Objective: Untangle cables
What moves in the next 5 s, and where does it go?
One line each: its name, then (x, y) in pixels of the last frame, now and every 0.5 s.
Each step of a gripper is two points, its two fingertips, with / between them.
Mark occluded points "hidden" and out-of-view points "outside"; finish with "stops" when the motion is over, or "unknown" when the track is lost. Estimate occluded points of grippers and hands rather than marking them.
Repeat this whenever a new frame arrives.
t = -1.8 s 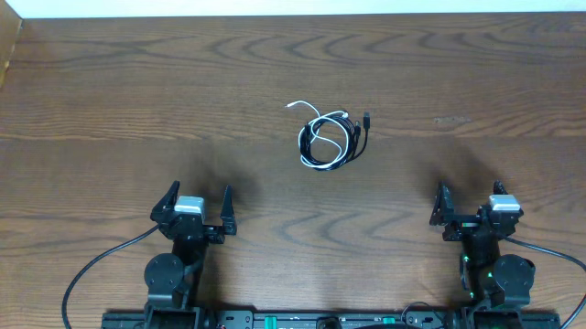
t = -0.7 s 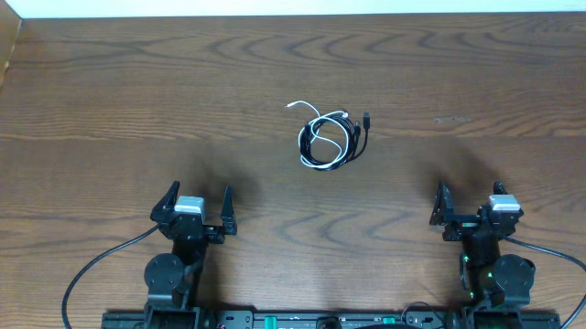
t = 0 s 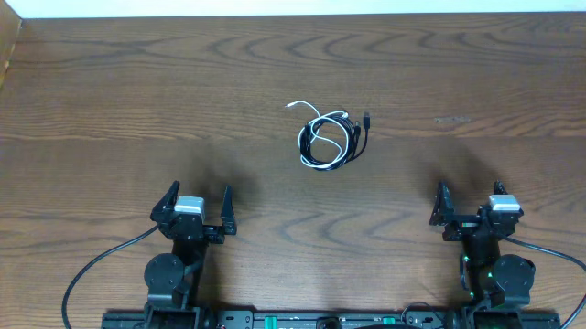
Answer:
white cable: (321, 135) (321, 135) (321, 135) (321, 135) (321, 135) (321, 135) (321, 135) (320, 130) (309, 111) (251, 108) (244, 108)
robot's left gripper: (180, 183)/(228, 188) (181, 183)/(229, 188) (191, 179)/(238, 188) (199, 130)/(247, 140) (242, 85)/(286, 92) (304, 104)/(332, 112) (316, 117)/(327, 121) (329, 80)/(330, 80) (309, 35)/(311, 36) (149, 21)/(151, 21) (124, 37)/(126, 37)
robot's right gripper: (441, 182)/(492, 183) (442, 182)/(492, 183) (430, 189)/(479, 185) (440, 159)/(492, 158) (425, 124)/(472, 126) (423, 130)/(468, 133) (422, 132)/(468, 134) (425, 125)/(470, 128) (409, 123)/(448, 129) (341, 117)/(369, 118) (343, 141)/(360, 145)

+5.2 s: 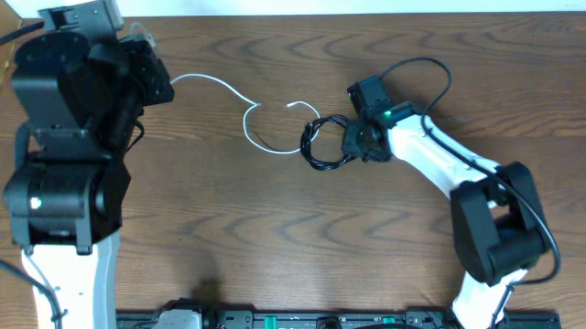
white cable: (245, 109) (251, 113) (223, 132) (231, 126) (241, 117) (281, 107) (417, 93) (514, 62) (506, 31) (519, 50) (528, 60)
black cable bundle: (333, 142) (344, 149) (346, 141) (329, 146) stops
robot's left gripper: (139, 39)/(141, 38) (144, 39)/(146, 38) (159, 37)/(162, 37) (198, 31)/(200, 30) (218, 21)/(219, 20) (207, 54)/(225, 39) (196, 67)/(225, 51) (204, 77)/(238, 58) (219, 79)/(254, 62) (219, 79)/(254, 65) (253, 113)/(281, 109)
robot's right gripper: (349, 145)/(364, 149) (369, 160)/(369, 160) (362, 148)/(364, 149) (309, 109)/(338, 96) (248, 125)/(254, 114) (301, 87)/(301, 87) (520, 23)/(520, 23) outside (549, 32)/(549, 32) (516, 67)/(547, 96) (467, 57)/(496, 78)

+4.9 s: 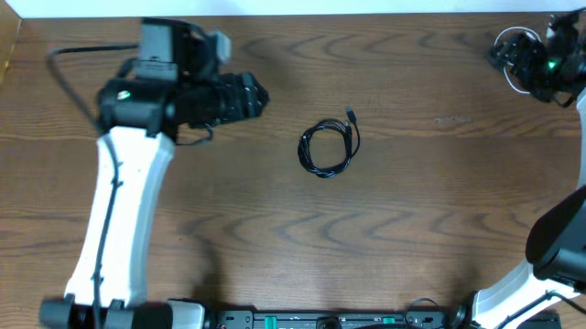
black cable bundle: (329, 146) (329, 146) (329, 146) (327, 144) (319, 133) (302, 123) (302, 123) (302, 125) (300, 125) (301, 126) (308, 127)
robot's left gripper: (236, 105)/(269, 99) (291, 123)/(311, 123) (308, 120)/(325, 129) (311, 127)/(314, 129) (285, 130)/(286, 130) (277, 107)/(279, 107) (282, 108)/(283, 107) (282, 107)/(283, 107) (281, 107)/(282, 106) (279, 107)/(280, 106) (286, 108)/(287, 107)
robot's right gripper: (482, 53)/(513, 76) (437, 79)/(465, 93) (433, 89)/(463, 100) (436, 90)/(464, 101) (403, 97)/(428, 99) (329, 125)/(341, 109) (299, 127)/(299, 127) (287, 127)/(287, 127) (292, 131)/(292, 131) (288, 137)/(288, 137) (296, 122)/(296, 122)

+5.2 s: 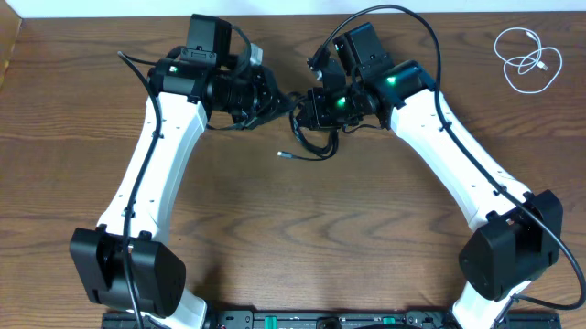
black cable bundle: (312, 127) (319, 110) (319, 109) (315, 106) (304, 96) (305, 86) (304, 85) (307, 85) (317, 88) (327, 90) (330, 95)
robot's left gripper: (291, 106)/(292, 105) (310, 76)/(311, 75) (308, 77)/(309, 76) (297, 68)/(297, 66) (287, 56)/(287, 54) (284, 49)/(284, 48) (283, 49)/(283, 47) (283, 49)/(283, 47) (283, 49)/(283, 47) (288, 94)/(289, 93) (318, 119)/(319, 119)
robot's right gripper: (298, 121)/(298, 121) (312, 103)/(312, 103) (359, 100)/(368, 102) (328, 120)/(347, 121) (323, 114)/(342, 118) (321, 114)/(339, 119) (313, 104)/(330, 109) (326, 95)/(344, 100) (329, 104)/(329, 104) (368, 97)/(368, 97) (361, 82)/(361, 82)

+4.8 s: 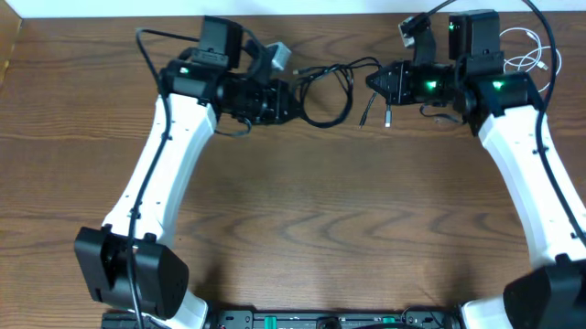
black cable bundle: (333, 92) (324, 101) (315, 111) (308, 117) (303, 120) (294, 125) (286, 129) (286, 129) (286, 129) (299, 128) (311, 129)
robot's left gripper: (303, 112)/(305, 112) (332, 124)/(333, 124) (344, 112)/(345, 112) (340, 71)/(341, 71) (329, 73)/(330, 72) (316, 100)/(317, 99) (264, 94)/(273, 93) (269, 109)/(278, 110) (270, 118)/(275, 119) (287, 100)/(289, 100) (296, 109)/(297, 110)
robot's right gripper: (366, 81)/(366, 81) (370, 65)/(370, 65) (344, 77)/(344, 77) (325, 94)/(335, 100) (326, 97)/(355, 109) (360, 103)/(396, 110) (376, 108)/(412, 114) (374, 112)/(411, 117) (374, 113)/(411, 118) (355, 104)/(384, 104) (351, 96)/(369, 95)

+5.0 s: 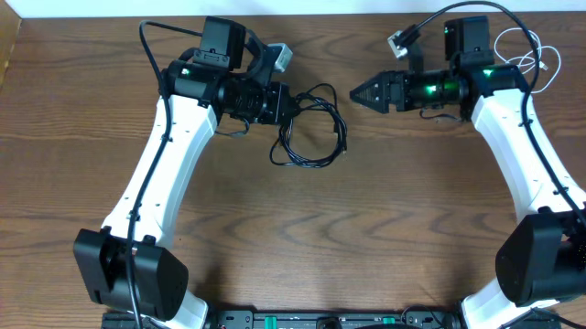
black cable bundle: (311, 129) (311, 129) (300, 124) (301, 125) (322, 133) (316, 123) (316, 105) (315, 91) (302, 86) (302, 89) (292, 90)
robot's left gripper: (296, 109)/(297, 110) (297, 110)/(298, 110) (283, 108)/(285, 108) (276, 106)/(277, 106) (306, 114)/(308, 114) (296, 101)/(298, 101) (303, 79)/(304, 80) (303, 67)/(304, 67) (287, 62)/(289, 62) (297, 66)/(298, 66) (289, 65)/(291, 65)
robot's right gripper: (351, 96)/(369, 95) (330, 121)/(344, 118) (355, 122)/(355, 122) (403, 145)/(408, 145) (348, 115)/(370, 115) (434, 151)/(451, 156) (392, 100)/(417, 100) (339, 110)/(361, 107) (316, 117)/(335, 121) (315, 124)/(329, 128) (360, 152)/(360, 152)

